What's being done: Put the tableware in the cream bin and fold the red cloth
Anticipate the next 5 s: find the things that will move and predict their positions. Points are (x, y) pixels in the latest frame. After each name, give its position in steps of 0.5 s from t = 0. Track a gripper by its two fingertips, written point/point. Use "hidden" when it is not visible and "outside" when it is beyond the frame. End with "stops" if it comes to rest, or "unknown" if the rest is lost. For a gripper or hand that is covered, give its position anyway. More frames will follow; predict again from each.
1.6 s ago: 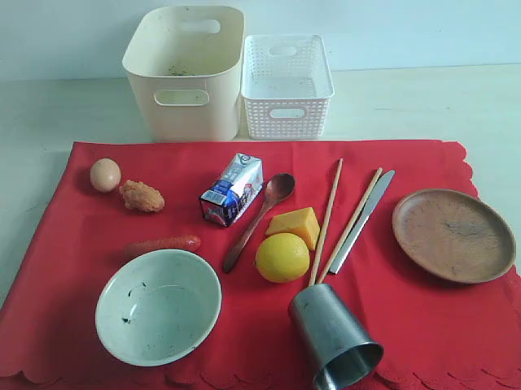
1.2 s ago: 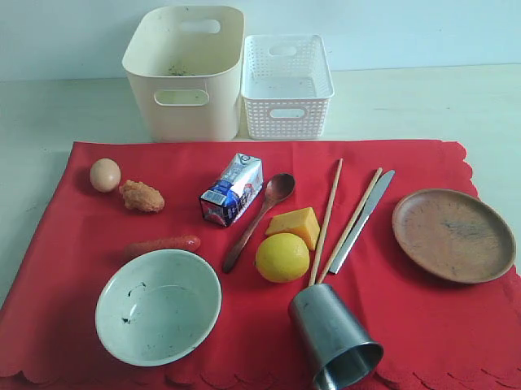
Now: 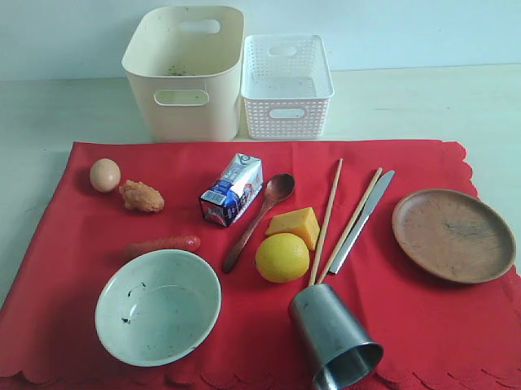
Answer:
fried chicken piece: (142, 197) (142, 197) (142, 197) (142, 197) (142, 197) (142, 197) (142, 197) (141, 196) (138, 195) (97, 122) (132, 57)
robot's right gripper: outside outside (505, 119)/(505, 119) (374, 129)/(374, 129) (165, 145)/(189, 136) (107, 189)/(139, 166) (109, 197)/(141, 175) (112, 200)/(144, 177) (122, 209)/(146, 189) (75, 136)/(106, 116) (118, 73)/(151, 57)

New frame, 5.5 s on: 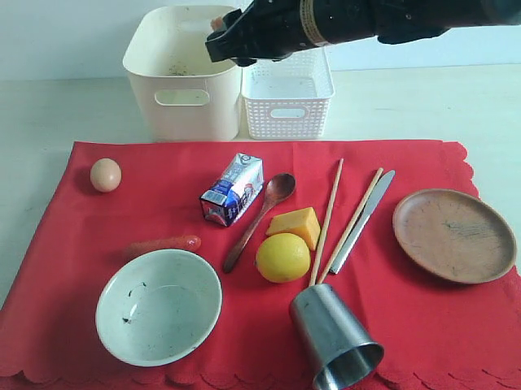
fried chicken piece: (232, 33) (274, 19) hidden hidden hidden (296, 100) stops
robot's right gripper: (209, 43)/(238, 32) (267, 29)/(297, 20) (285, 71)/(313, 61) (291, 83)/(318, 73) (286, 82)/(325, 71) (285, 42)/(312, 36) (345, 62)/(346, 62) (339, 128)/(339, 127) (336, 195)/(337, 195) (268, 248)/(304, 218) (252, 277)/(288, 232)

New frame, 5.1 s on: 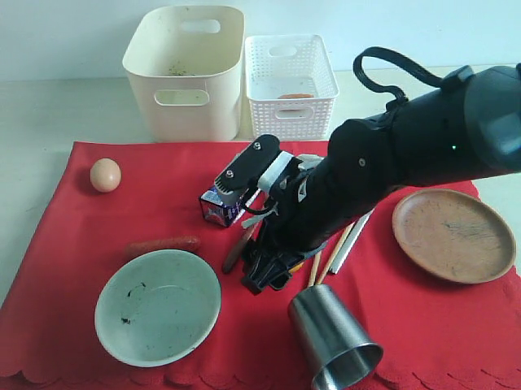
yellow lemon: (280, 251) (272, 247) (263, 242) (260, 198) (259, 144) (266, 106) (277, 77) (288, 49) (294, 60) (291, 80) (287, 103)
light wooden chopstick: (326, 223) (326, 223) (326, 223) (330, 224) (336, 225) stops
robot's right gripper: (249, 277)/(285, 233) (259, 287)/(286, 251) (245, 269)/(278, 232) (244, 265)/(273, 234) (227, 189)/(262, 157) (253, 87)/(293, 64) (273, 50)/(311, 33) (265, 60)/(300, 47) (276, 70)/(311, 63) (272, 69)/(314, 62) (264, 73)/(303, 60)

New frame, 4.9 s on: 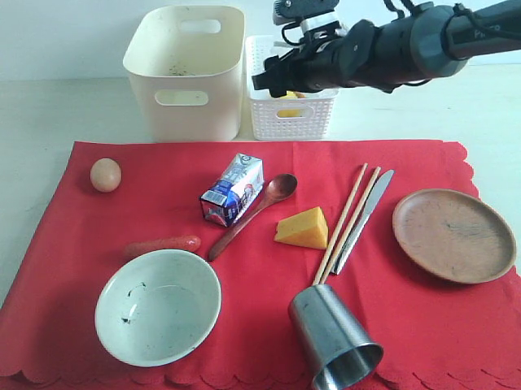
blue and white milk carton: (232, 189) (232, 189) (232, 189) (231, 189) (229, 187) (222, 182) (217, 180) (212, 173) (206, 140) (210, 61) (256, 28)
robot's right gripper: (266, 77)/(307, 66) (275, 75)/(286, 67) (246, 139)/(247, 135) (231, 191)/(235, 143) (241, 206)/(236, 158) (233, 206)/(224, 158) (232, 202)/(216, 155) (213, 200)/(199, 164) (212, 172)/(203, 132) (206, 99)/(211, 51) (275, 16)/outside

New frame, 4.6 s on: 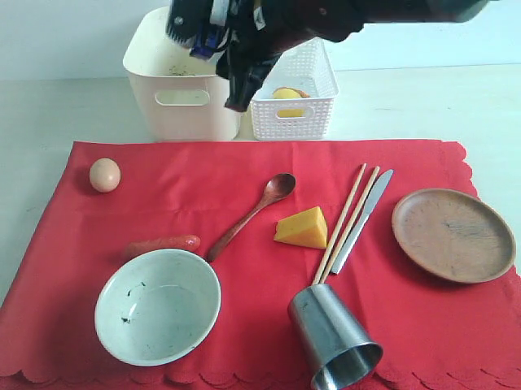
fried chicken piece: (295, 97) (295, 97) (295, 97) (295, 97) (287, 94) (279, 91) stops
yellow lemon: (287, 103) (287, 103) (287, 103) (287, 103) (281, 104) (274, 104) stops
blue and white milk carton: (221, 29) (269, 28) (297, 35) (303, 51) (304, 66) (304, 80) stops
robot's right gripper: (222, 73)/(235, 27) (280, 8)/outside (278, 41)/(312, 28) (285, 54)/(318, 48) (283, 56)/(317, 48) (298, 41)/(344, 26) (343, 40)/(357, 33) (357, 110)/(357, 110) (308, 200)/(327, 170) (302, 232)/(321, 187) (301, 250)/(317, 206)

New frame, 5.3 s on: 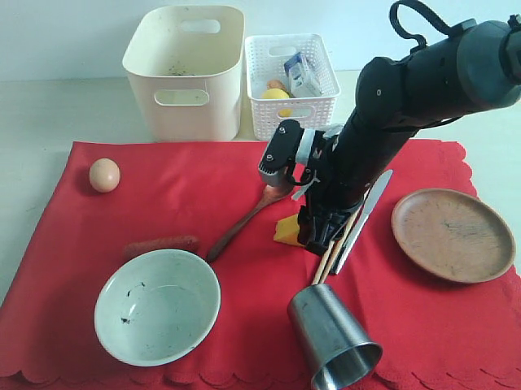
yellow cheese wedge: (303, 229) (296, 207) (284, 138) (285, 88) (289, 52) (291, 49) (293, 59) (295, 97) (296, 105) stops
robot's right gripper: (303, 243)/(314, 211) (303, 233)/(312, 210) (287, 152)/(300, 127) (280, 58)/(301, 34) (284, 58)/(305, 41) (287, 84)/(307, 72) (287, 76)/(308, 69) (276, 85)/(313, 73) (285, 51)/(289, 50) (193, 81)/(194, 81) (120, 122)/(120, 122)

